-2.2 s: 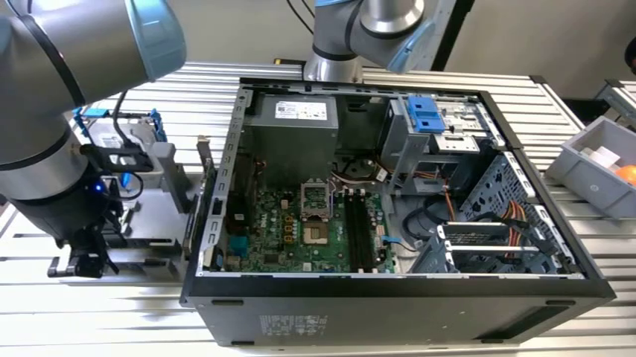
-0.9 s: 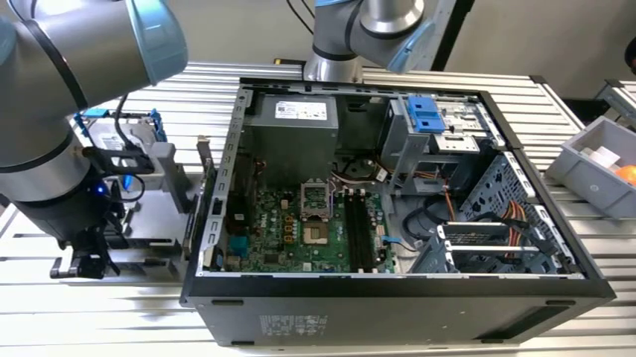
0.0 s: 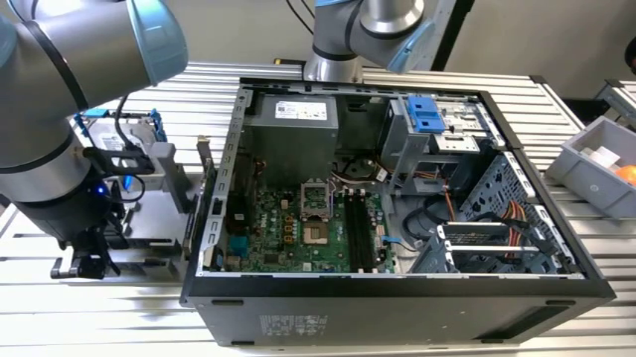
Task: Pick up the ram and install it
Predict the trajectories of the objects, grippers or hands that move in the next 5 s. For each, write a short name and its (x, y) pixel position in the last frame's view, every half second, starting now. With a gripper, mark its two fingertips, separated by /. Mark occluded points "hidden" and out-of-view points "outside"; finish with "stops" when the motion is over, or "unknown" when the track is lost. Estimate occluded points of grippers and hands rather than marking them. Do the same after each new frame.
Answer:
gripper: (122, 231)/(103, 289) (123, 232)/(103, 289) (124, 233)/(104, 290) (125, 234)/(104, 291) (125, 235)/(105, 291) (126, 235)/(106, 292) (127, 236)/(107, 293) (127, 237)/(107, 293) (127, 237)/(107, 293) (121, 268)/(121, 268) (121, 268)/(121, 268)

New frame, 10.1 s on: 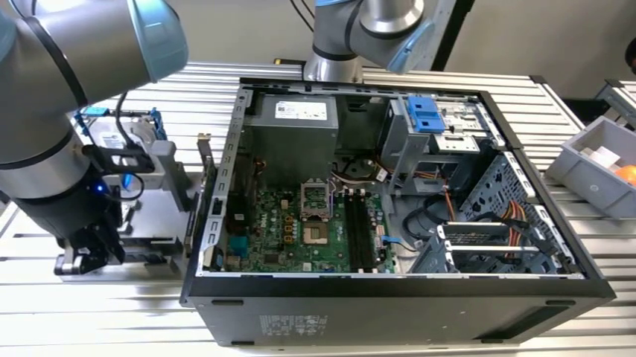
RAM stick: (115, 257) (115, 256) (114, 256) (113, 254) (111, 253) (110, 251) (109, 249) (107, 247) (106, 245) stops
gripper: (116, 261)/(116, 261) (116, 261)/(116, 261) (115, 260)/(115, 260) (114, 259)/(114, 259) (112, 257)/(112, 257) (111, 255)/(111, 255) (110, 254)/(110, 254) (108, 252)/(108, 252) (107, 251)/(107, 251) stops

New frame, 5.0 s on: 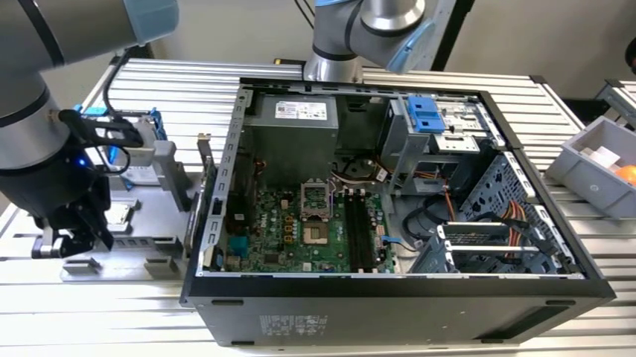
RAM stick: (103, 242) (102, 241) (101, 239) (100, 238) (98, 236) (97, 234) (95, 231) (93, 229) (92, 227) (90, 225) (88, 223)
gripper: (104, 247)/(104, 247) (103, 246)/(103, 246) (101, 244)/(101, 244) (100, 243)/(100, 243) (98, 241)/(98, 241) (96, 238)/(96, 238) (94, 236)/(94, 236) (92, 234)/(92, 234) (90, 232)/(90, 232) (89, 230)/(89, 230) (87, 228)/(87, 228)

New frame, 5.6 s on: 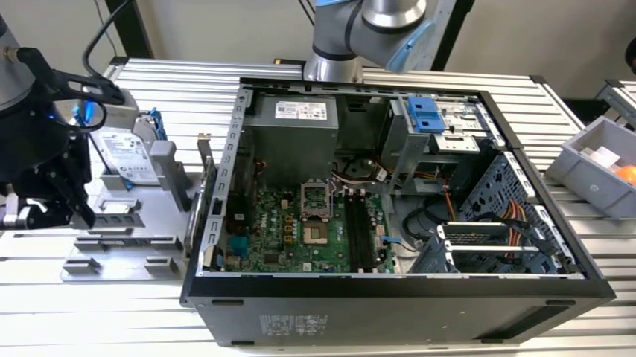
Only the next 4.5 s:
RAM stick: (85, 220) (83, 217) (80, 214) (78, 210) (75, 207) (72, 203) (69, 200) (67, 196) (63, 192) (62, 189)
gripper: (84, 225)/(84, 225) (82, 223)/(82, 223) (80, 220)/(80, 220) (77, 216)/(77, 216) (73, 212)/(73, 212) (70, 208)/(70, 208) (66, 204)/(66, 204) (63, 200)/(63, 200) (59, 196)/(59, 196) (56, 192)/(56, 192)

